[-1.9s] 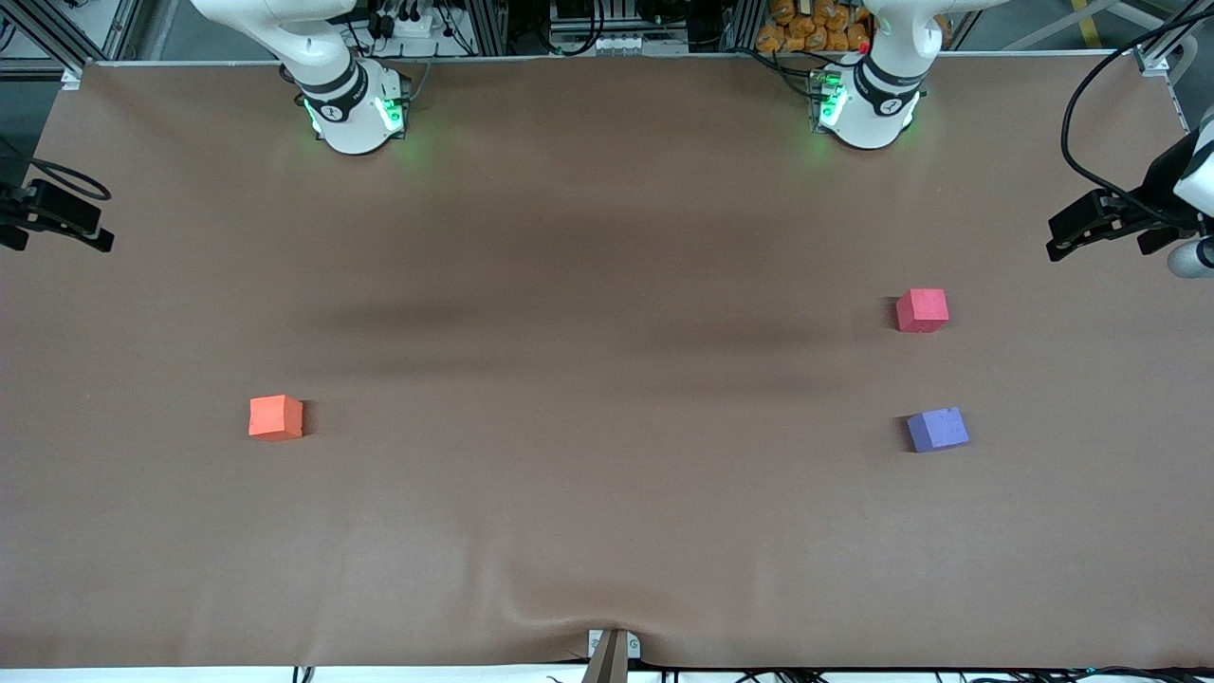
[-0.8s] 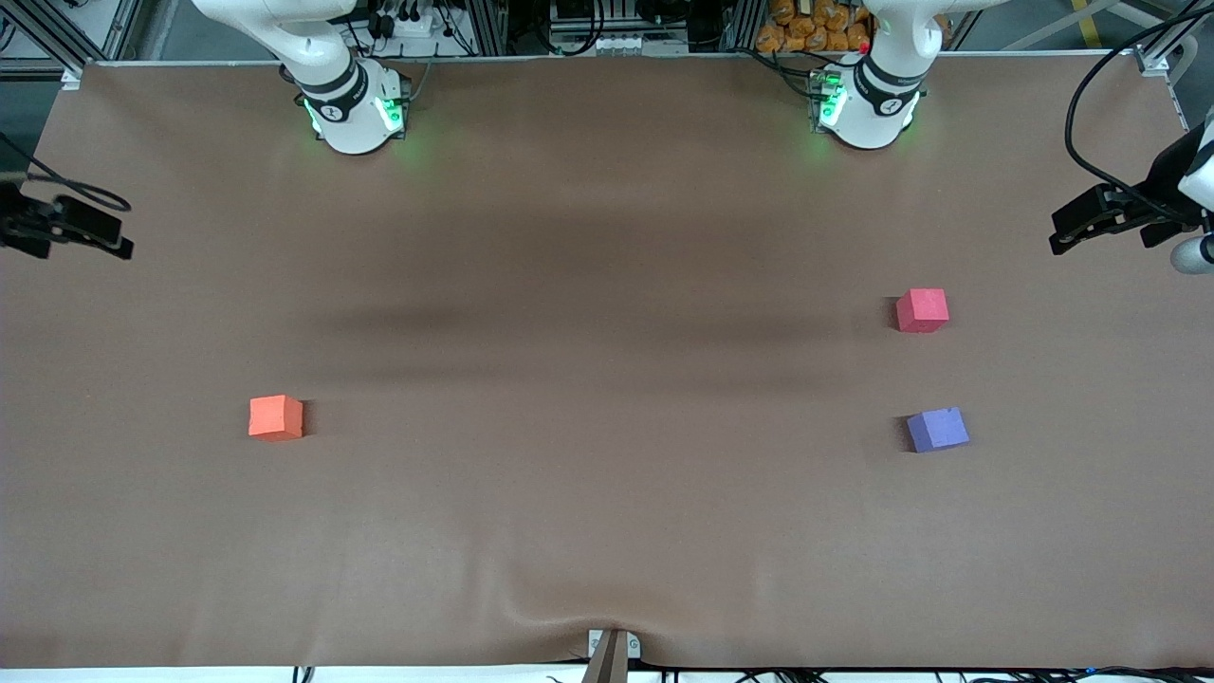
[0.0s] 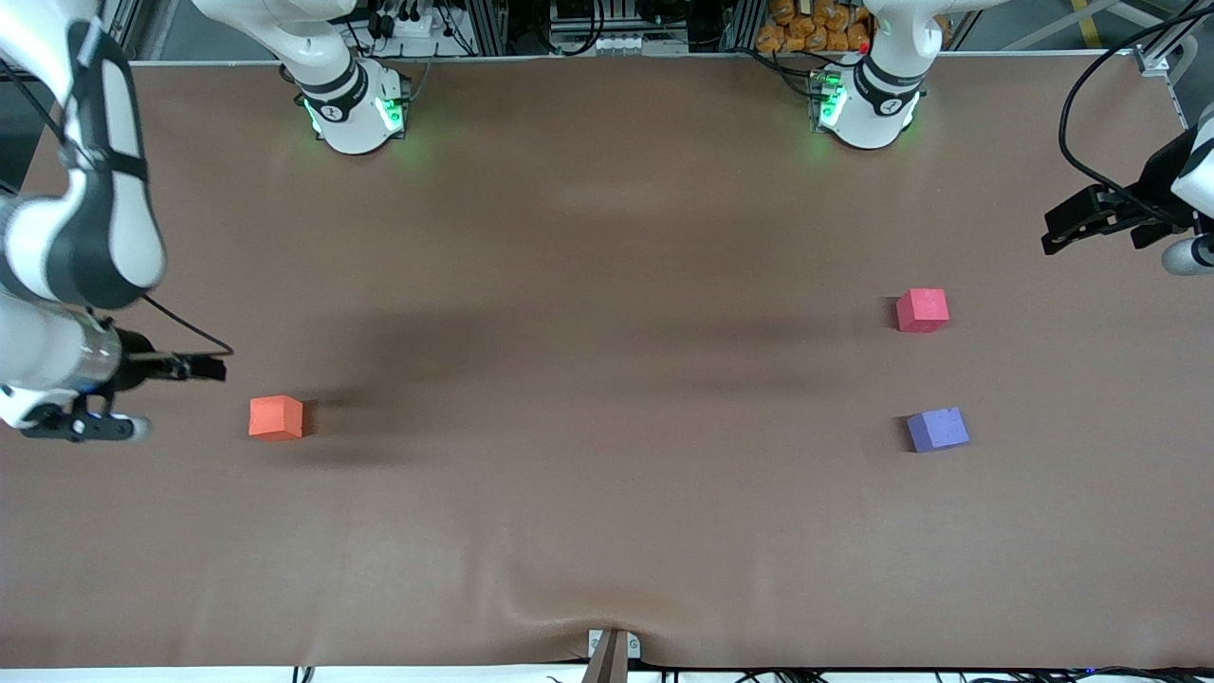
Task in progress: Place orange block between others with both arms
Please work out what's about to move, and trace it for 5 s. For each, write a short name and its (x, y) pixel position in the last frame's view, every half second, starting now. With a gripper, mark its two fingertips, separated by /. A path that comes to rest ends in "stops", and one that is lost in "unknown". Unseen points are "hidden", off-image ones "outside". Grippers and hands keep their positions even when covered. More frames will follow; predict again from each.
orange block: (277, 417) (277, 417) (277, 417) (277, 417) (269, 415) (273, 402) (372, 394) (498, 390) (574, 368) (604, 356) (605, 355)
robot's left gripper: (1049, 248)/(1131, 241) (1047, 249)/(1128, 242) (1047, 248)/(1128, 241) (1041, 247)/(1121, 242) (1041, 246)/(1121, 240) (1037, 244)/(1114, 240) (1037, 245)/(1113, 241) (1035, 249)/(1111, 245) (1031, 251)/(1108, 247) (993, 255)/(1071, 256) (891, 286)/(963, 294)
robot's right gripper: (158, 371)/(220, 372) (208, 412)/(261, 415) (226, 422)/(277, 425) (241, 421)/(290, 424) (254, 427)/(285, 429) (253, 411)/(283, 411) (356, 409)/(387, 410) (479, 395)/(509, 401) (573, 377)/(601, 383) (590, 363)/(618, 366) (584, 361)/(627, 364)

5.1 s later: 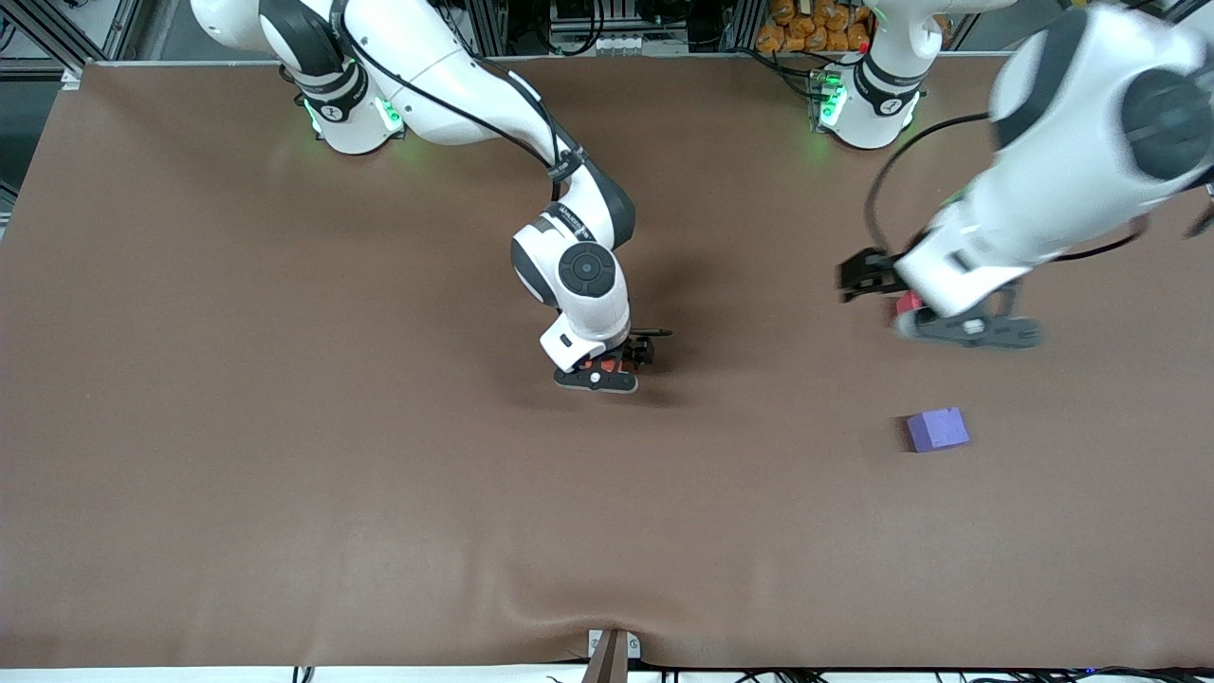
orange block: (605, 355) (605, 355) (605, 355) (605, 355) (605, 355) (624, 356) (734, 362) (843, 367) (901, 370) (916, 369) (926, 368)
robot's left gripper: (849, 295)/(919, 303) (728, 315)/(791, 322) (640, 328)/(698, 338) (588, 339)/(639, 345) (578, 348)/(628, 348) (584, 348)/(615, 346) (624, 373)/(655, 367) (814, 367)/(846, 361) (917, 359)/(948, 359) (911, 364)/(940, 364) (911, 366)/(939, 366)
robot's right gripper: (585, 360)/(633, 364) (549, 346)/(605, 351) (407, 377)/(466, 382) (281, 364)/(341, 370) (185, 327)/(245, 334) (83, 302)/(151, 303) (12, 270)/(89, 272) (40, 256)/(117, 260) (71, 248)/(148, 250) (64, 237)/(140, 240) (73, 230)/(148, 232)

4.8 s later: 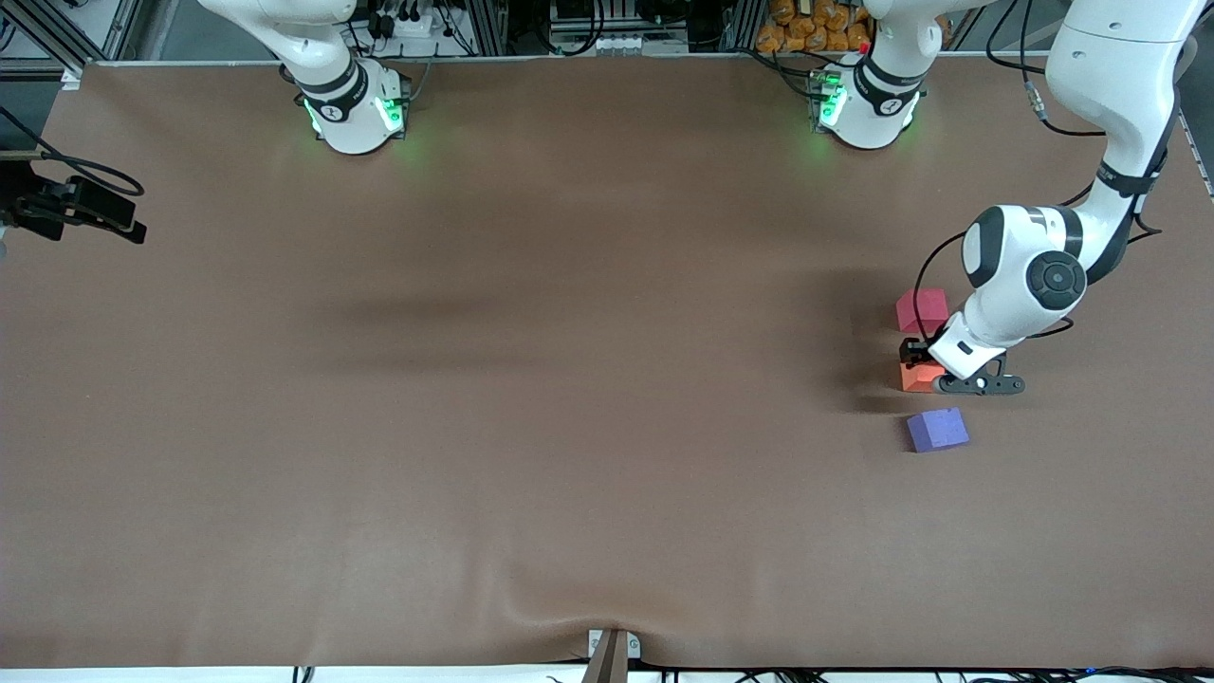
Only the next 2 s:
robot's left gripper: (910, 365)/(938, 366) (909, 365)/(938, 365) (913, 374)/(965, 375) (964, 347)/(1031, 347) (1020, 293)/(1100, 292)
robot's right gripper: (67, 234)/(143, 236) (105, 231)/(182, 227) (105, 232)/(180, 228) (108, 232)/(183, 228) (101, 247)/(176, 244)

